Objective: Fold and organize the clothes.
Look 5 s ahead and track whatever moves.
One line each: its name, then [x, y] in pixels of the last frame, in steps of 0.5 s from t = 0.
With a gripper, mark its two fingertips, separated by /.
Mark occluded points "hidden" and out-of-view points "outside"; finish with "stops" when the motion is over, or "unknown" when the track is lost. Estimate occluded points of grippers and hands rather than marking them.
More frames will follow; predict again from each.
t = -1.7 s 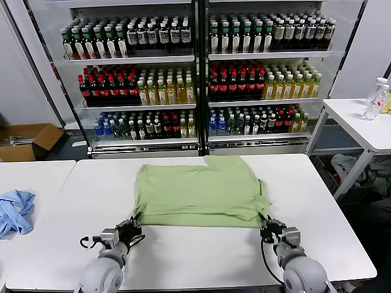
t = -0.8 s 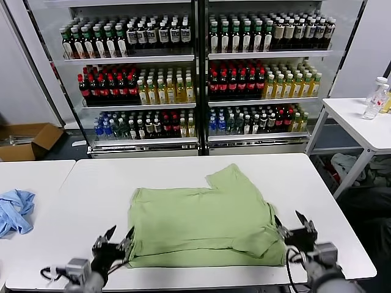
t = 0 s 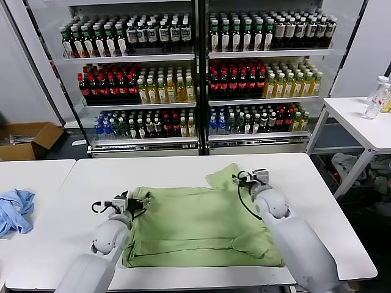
light green shirt: [206, 222] [204, 220] [203, 219] [204, 221] [205, 232] [206, 234] [202, 234] [183, 232] [152, 229] [171, 231] [172, 231]
robot's left gripper: [128, 192]/[147, 194] [137, 195]/[144, 195] [139, 192]/[140, 192] [134, 192]/[135, 192] [135, 216]/[136, 217] [126, 225]/[139, 226] [126, 235]/[136, 235] [97, 223]/[99, 222] [100, 199]/[102, 199] [168, 205]/[170, 205] [170, 200]/[186, 199]
robot's right gripper: [250, 176]/[232, 178] [242, 181]/[235, 182] [241, 177]/[240, 177] [251, 178]/[249, 178] [264, 210]/[262, 210] [275, 221]/[259, 223] [281, 225]/[255, 229] [282, 220]/[256, 225] [280, 221]/[255, 226] [279, 219]/[254, 224] [279, 217]/[254, 223]

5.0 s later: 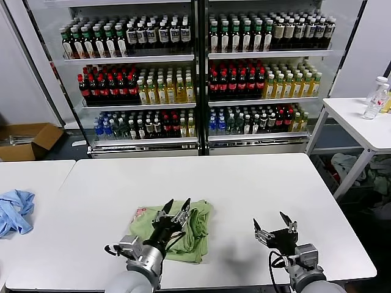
light green shirt: [172, 231] [172, 231] [172, 231] [167, 230] [140, 224] [84, 209] [130, 208] [167, 206] [172, 206] [168, 206] [188, 198]
robot's left gripper: [170, 200]/[186, 199] [128, 214]/[151, 212] [132, 225]/[148, 222] [145, 225]/[148, 223] [109, 208]/[109, 206] [72, 182]/[74, 182] [161, 197]/[163, 197] [202, 186]/[214, 189] [145, 187]/[169, 186] [105, 200]/[131, 195] [95, 203]/[122, 198]
robot's right gripper: [279, 217]/[254, 223] [279, 216]/[254, 221] [281, 216]/[256, 220] [281, 216]/[257, 220] [280, 212]/[255, 216] [279, 208]/[254, 213] [282, 201]/[257, 206] [277, 198]/[252, 203] [232, 197]/[211, 198] [200, 204]/[187, 204] [212, 193]/[210, 193]

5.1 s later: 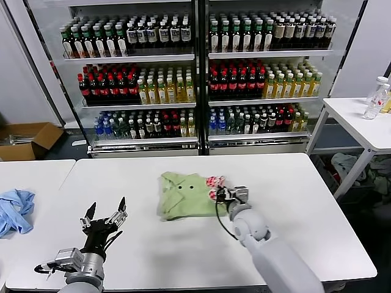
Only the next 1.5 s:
light green shirt: [194, 196] [199, 195] [204, 194] [208, 193]
robot's left gripper: [95, 203]/[122, 198] [97, 203]/[125, 199] [103, 200]/[132, 198] [105, 202]/[134, 200]
robot's right gripper: [219, 189]/[217, 190] [252, 176]/[240, 179] [281, 188]/[256, 191] [286, 192]/[259, 196]

